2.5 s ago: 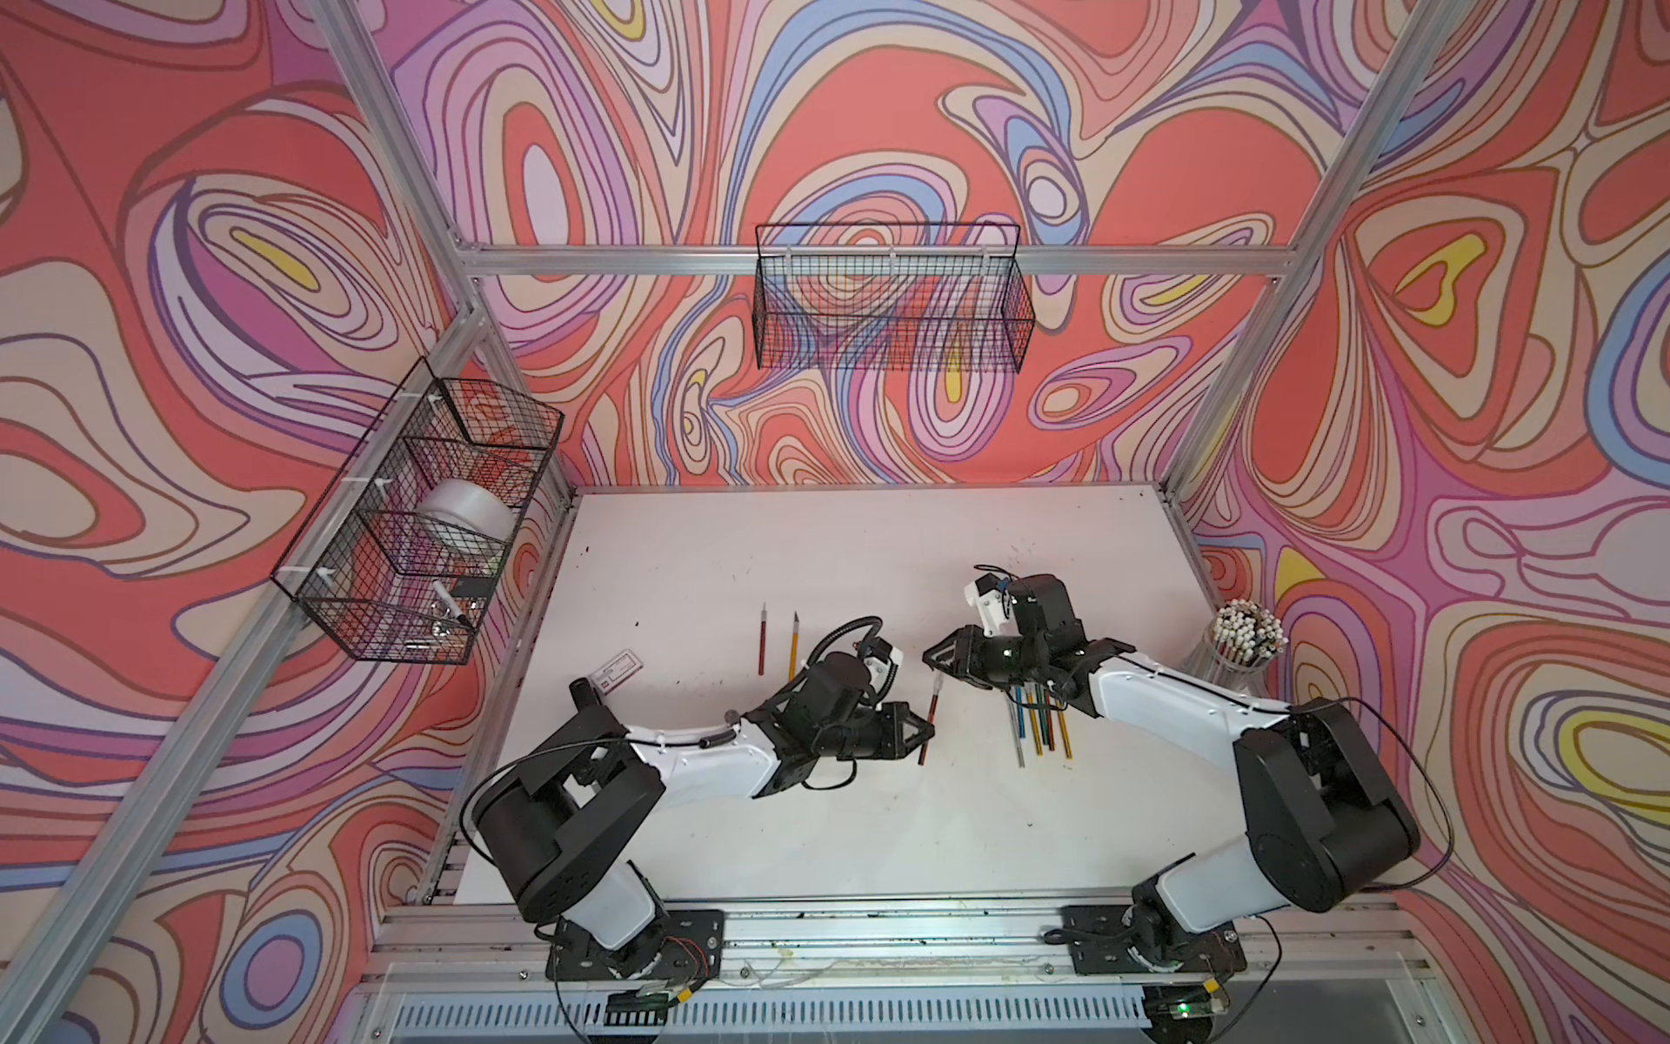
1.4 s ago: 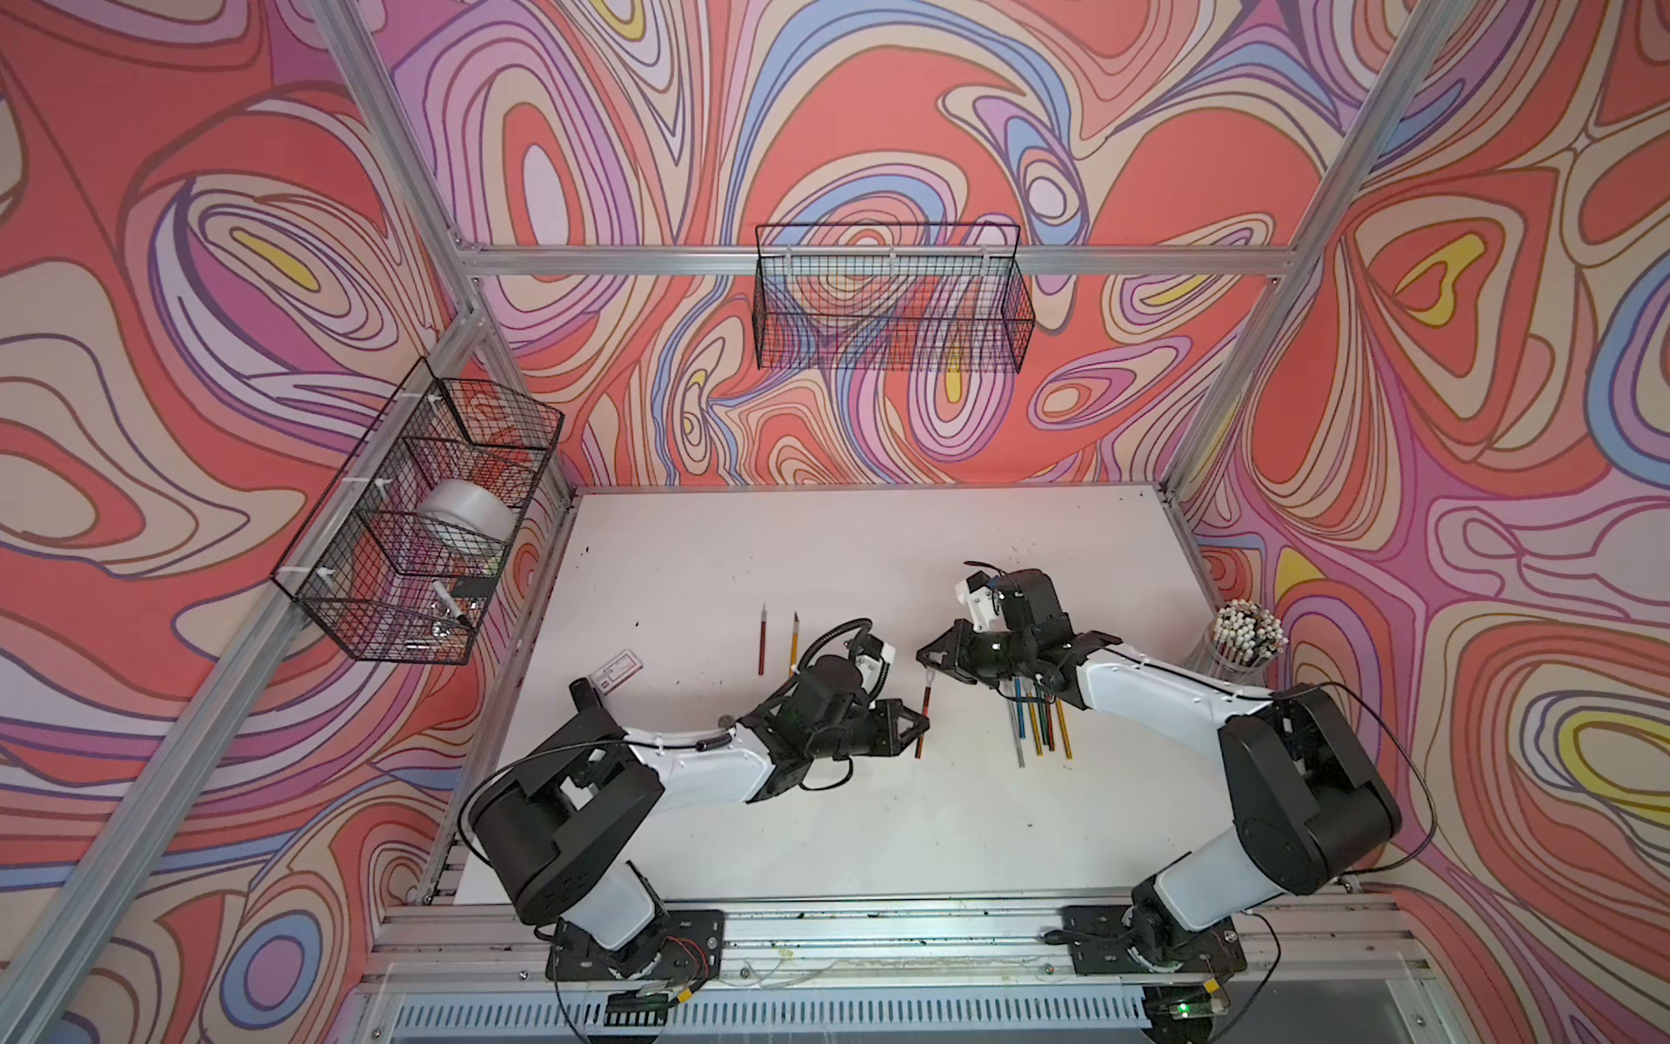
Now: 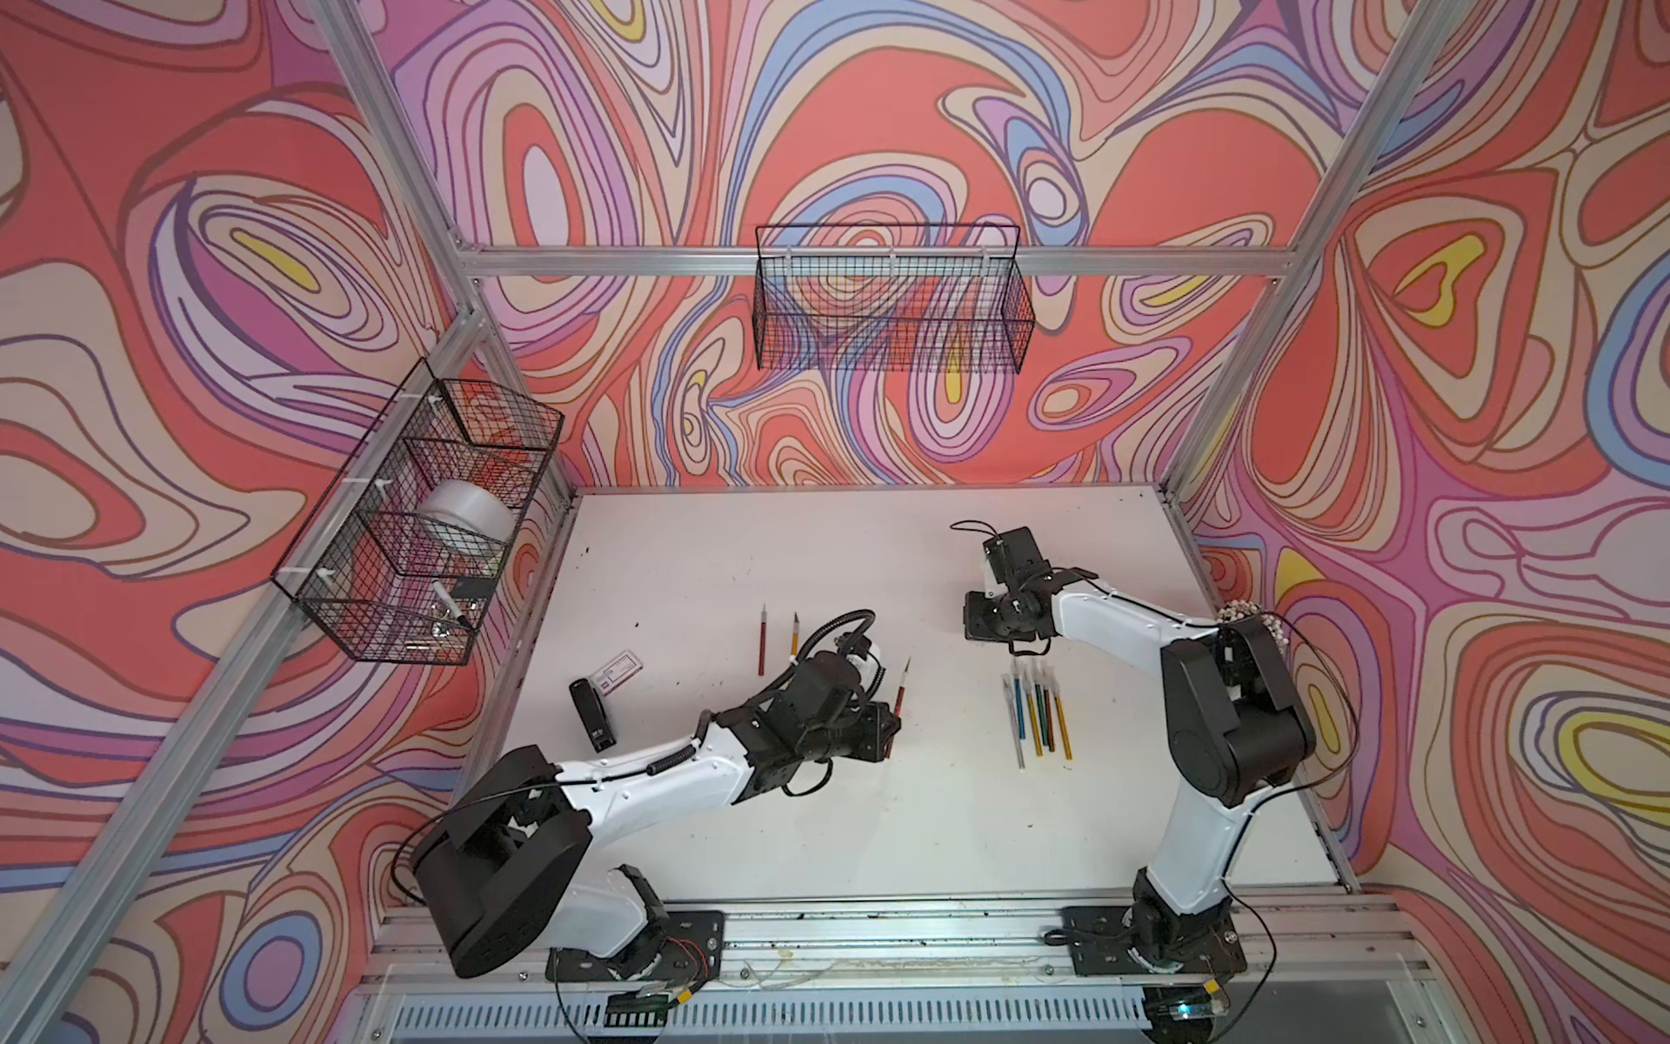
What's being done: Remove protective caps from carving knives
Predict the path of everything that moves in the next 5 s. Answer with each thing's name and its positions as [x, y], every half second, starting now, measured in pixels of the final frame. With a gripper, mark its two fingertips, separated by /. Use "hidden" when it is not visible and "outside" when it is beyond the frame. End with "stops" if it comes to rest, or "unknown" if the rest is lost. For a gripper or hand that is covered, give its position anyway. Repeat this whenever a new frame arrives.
red carving knife: [898, 697] [877, 694] [877, 694] [877, 694] [877, 694] [890, 695] [938, 697] [963, 687] [964, 677] [965, 667] [963, 661]
robot's left gripper: [895, 723]/[898, 723] [875, 720]/[879, 721] [874, 719]/[878, 719] [874, 719]/[878, 719] [873, 719]/[877, 720] [884, 722]/[888, 722] [944, 705]/[948, 705] [967, 698]/[970, 698] [970, 686]/[973, 685] [968, 671]/[971, 670] [961, 670]/[964, 669]

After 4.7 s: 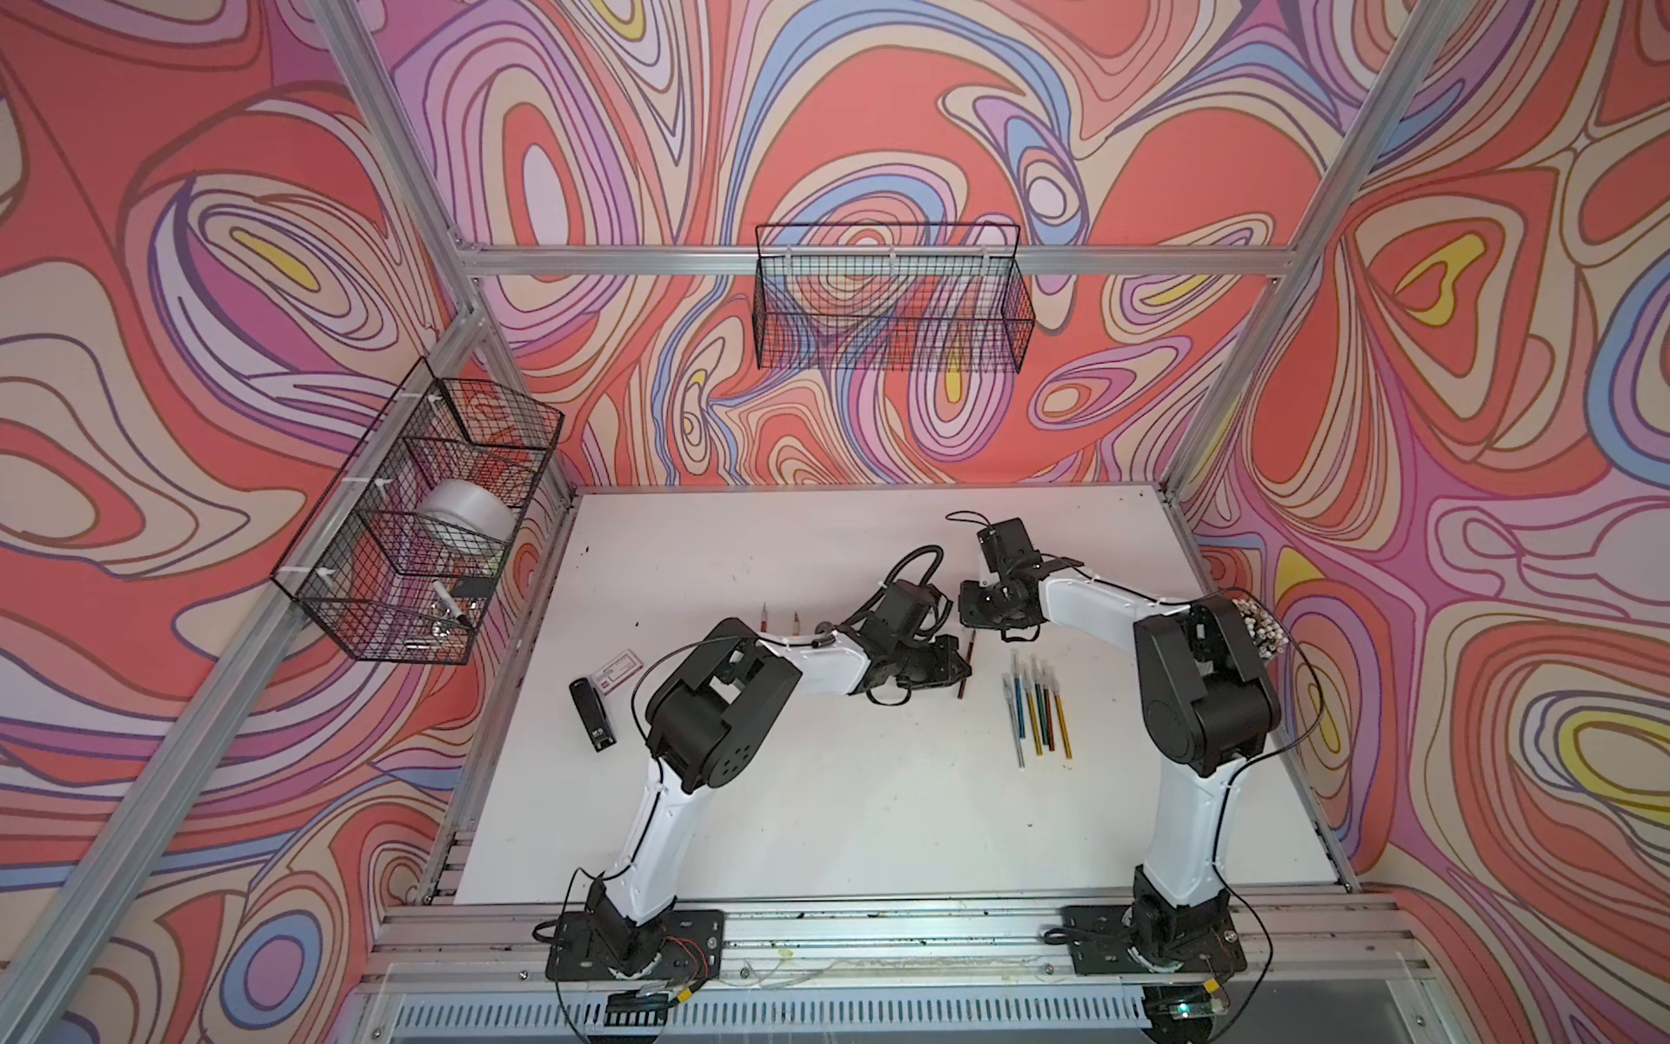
red carving knife: [965, 663] [961, 660] [930, 679] [889, 696] [859, 698] [851, 697] [848, 693] [844, 688] [831, 673] [815, 657] [809, 650]
robot's left gripper: [967, 672]/[970, 672] [962, 670]/[965, 669] [939, 691]/[942, 690] [883, 712]/[887, 712] [856, 707]/[859, 707] [850, 708]/[854, 708] [846, 708]/[849, 708] [842, 705]/[846, 705] [833, 670]/[837, 670] [813, 661]/[817, 661] [806, 658]/[810, 658]
robot's right gripper: [966, 614]/[977, 614] [968, 613]/[979, 614] [964, 605]/[975, 605] [944, 614]/[959, 613] [934, 625]/[949, 622] [943, 625]/[952, 624] [963, 620]/[973, 619] [965, 619]/[981, 619] [955, 634]/[976, 635] [926, 645]/[969, 650] [923, 644]/[967, 652]

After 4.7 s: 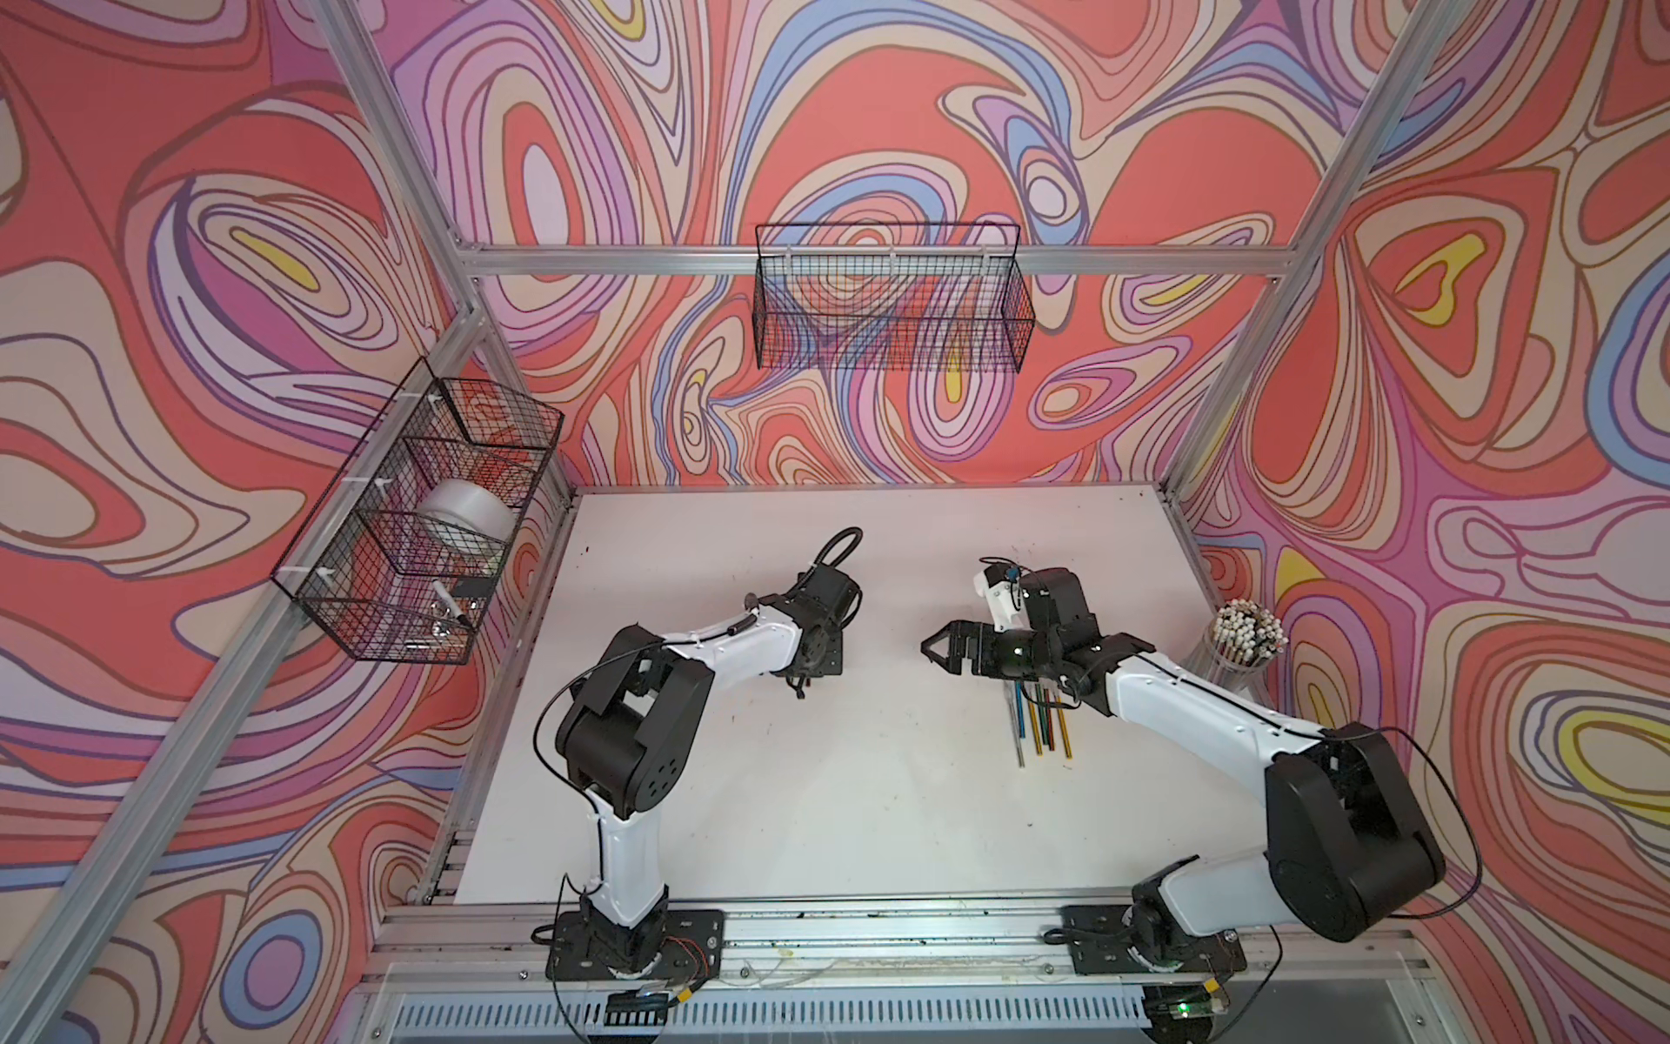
silver carving knife: [1015, 723] [1015, 723] [1015, 723] [1015, 723] [1015, 723] [1015, 723] [1015, 723] [1015, 723] [1013, 723] [983, 696] [947, 664]
clear protective cap: [1007, 684] [1007, 684] [1007, 684] [1007, 684] hidden hidden hidden hidden hidden [973, 650] [946, 623]
robot's left gripper: [808, 659]/[812, 659] [804, 658]/[810, 658] [801, 659]/[814, 659] [804, 650]/[817, 650] [842, 696]/[857, 697] [873, 703]/[887, 704] [885, 696]/[898, 696] [888, 697]/[902, 698] [892, 695]/[906, 696] [894, 708]/[908, 708] [912, 704]/[925, 700]
robot's right gripper: [923, 648]/[967, 653] [923, 643]/[967, 651] [924, 643]/[969, 650] [945, 647]/[988, 654] [992, 687]/[1016, 691] [1008, 704]/[1022, 706] [1011, 709]/[1020, 710] [1009, 707]/[1017, 708] [1010, 709]/[1016, 709] [982, 679]/[987, 680] [942, 642]/[945, 644]

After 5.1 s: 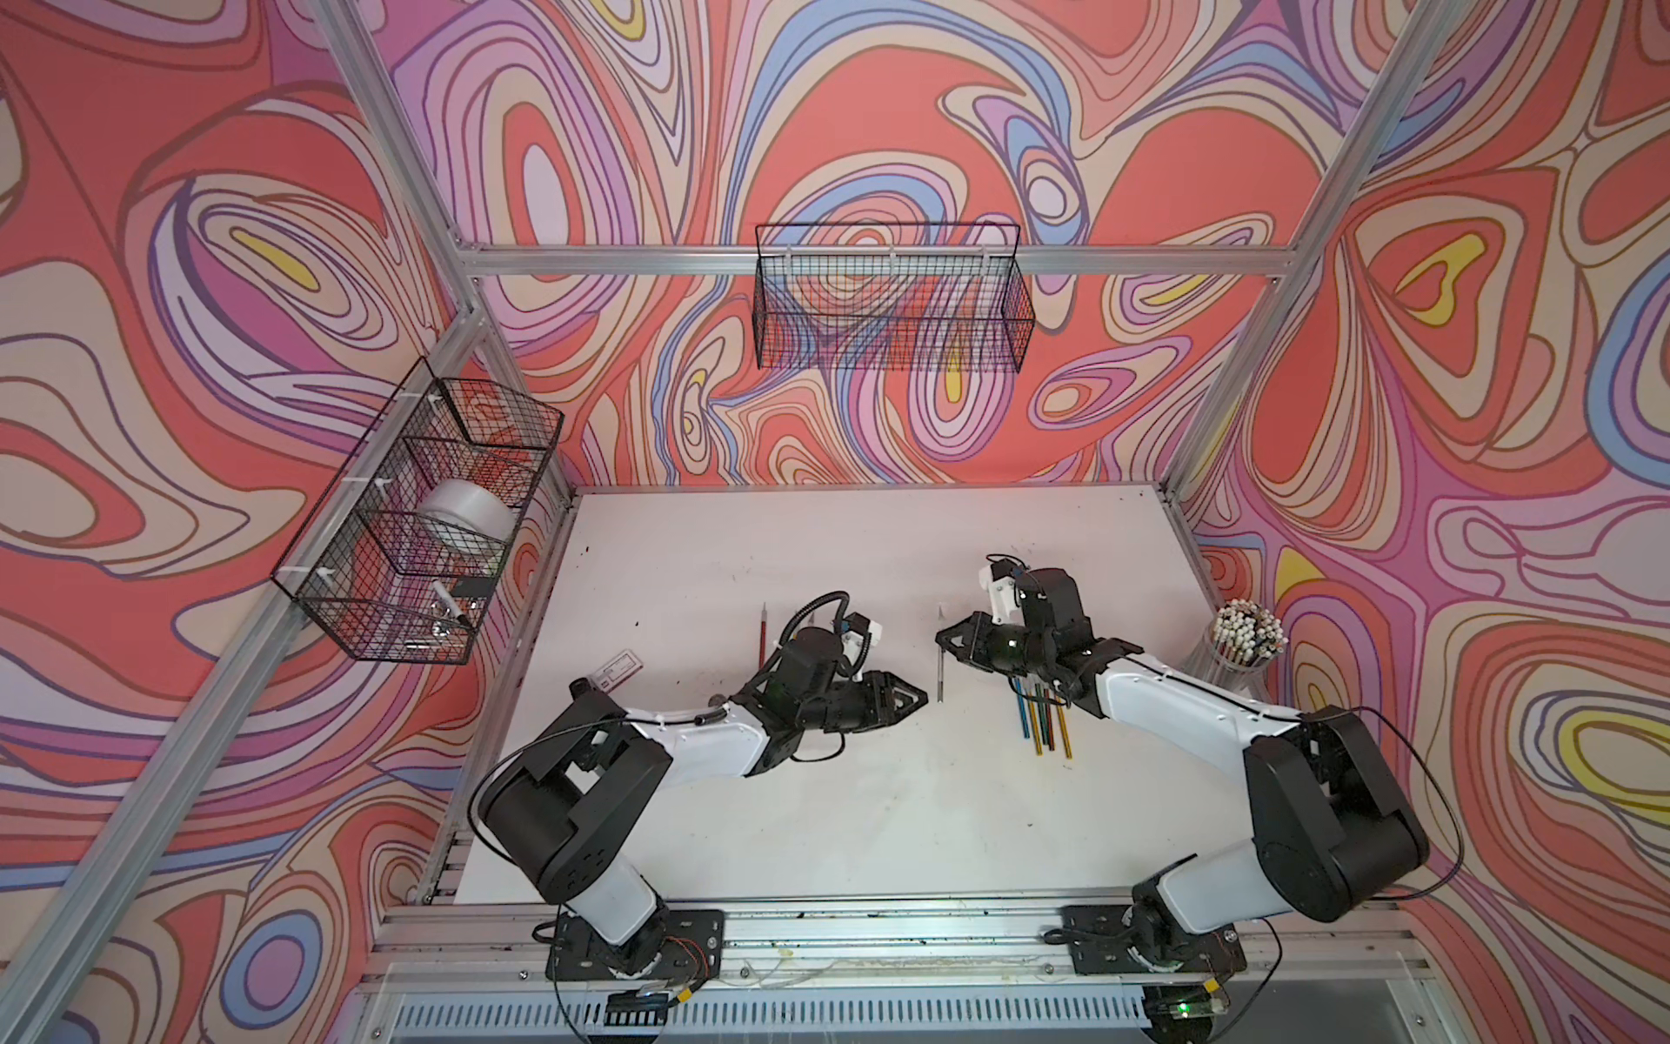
silver carving knife: [939, 658] [932, 667] [924, 676] [921, 680] [922, 689] stops
clear protective cap: [939, 616] [929, 626] [919, 636] [916, 639] [920, 643] [924, 655] [924, 658] [926, 654] [935, 628] [945, 600] hidden
robot's right gripper: [938, 638]/[941, 639] [923, 641]/[926, 642] [912, 656]/[915, 657] [913, 650]/[927, 654] [909, 623]/[922, 626] [907, 642]/[921, 645] [910, 644]/[916, 645] [915, 635]/[921, 637] [932, 590]/[938, 592] [941, 590]/[947, 591] [948, 610]/[955, 610]

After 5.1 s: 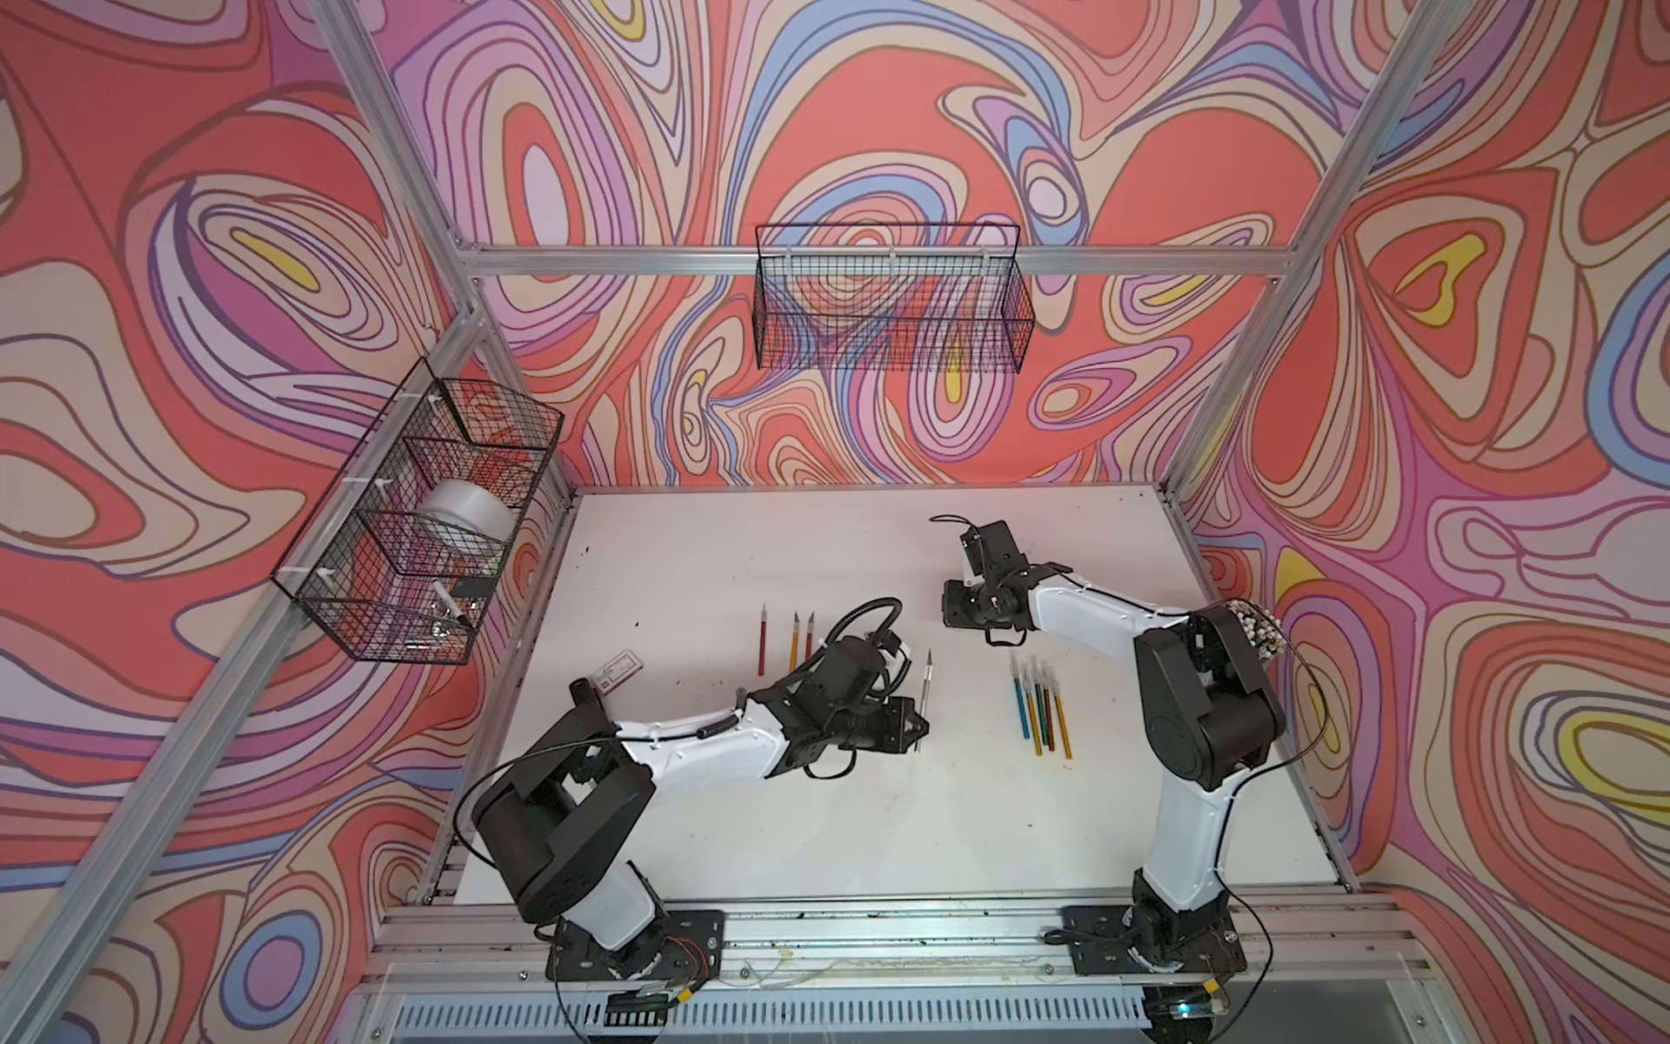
silver carving knife: [924, 699] [925, 700] [927, 702] [929, 704] [950, 695] [954, 679] [953, 670] [950, 666] [950, 666] [947, 669] [928, 676]
robot's left gripper: [923, 729]/[927, 729] [922, 729]/[926, 729] [922, 729]/[926, 729] [925, 733]/[929, 734] [949, 723]/[953, 722] [956, 705]/[959, 704] [959, 689]/[962, 688] [954, 687]/[957, 686] [955, 686]/[958, 685] [950, 695]/[953, 694] [939, 700]/[942, 699]

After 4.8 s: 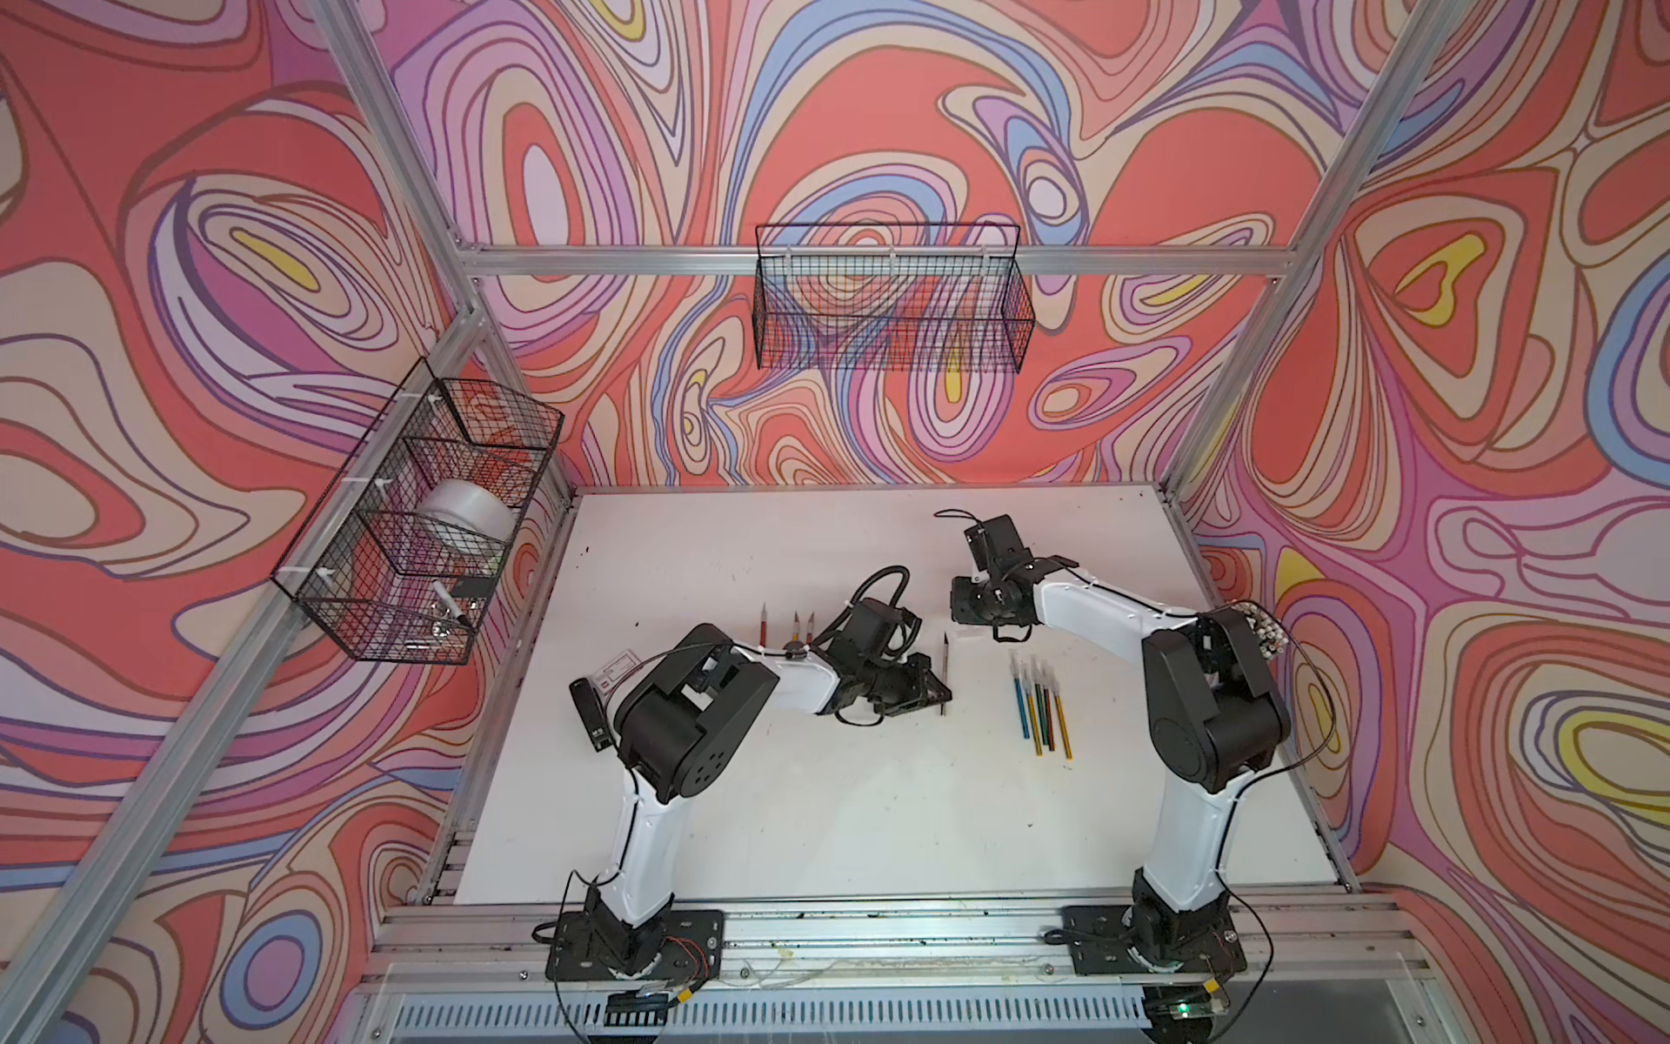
silver carving knife: [945, 673] [910, 680] [852, 666] [822, 653] [819, 650] [819, 650] [819, 650] [819, 650] hidden hidden hidden
robot's left gripper: [947, 698]/[950, 697] [918, 702]/[921, 702] [858, 683]/[862, 683] [831, 662]/[835, 662] [817, 668]/[822, 669] [814, 669]/[822, 670] [814, 668]/[823, 669] [821, 655]/[831, 656] [862, 680]/[879, 679] [867, 684]/[892, 684] [860, 682]/[893, 686]
robot's right gripper: [960, 606]/[973, 608] [966, 631]/[979, 632] [956, 652]/[975, 654] [959, 657]/[980, 659] [959, 660]/[981, 662] [960, 660]/[981, 663] [961, 663]/[983, 666] [970, 668]/[993, 671] [995, 687]/[1015, 692] [1008, 699]/[1028, 703] [1017, 699]/[1037, 704]

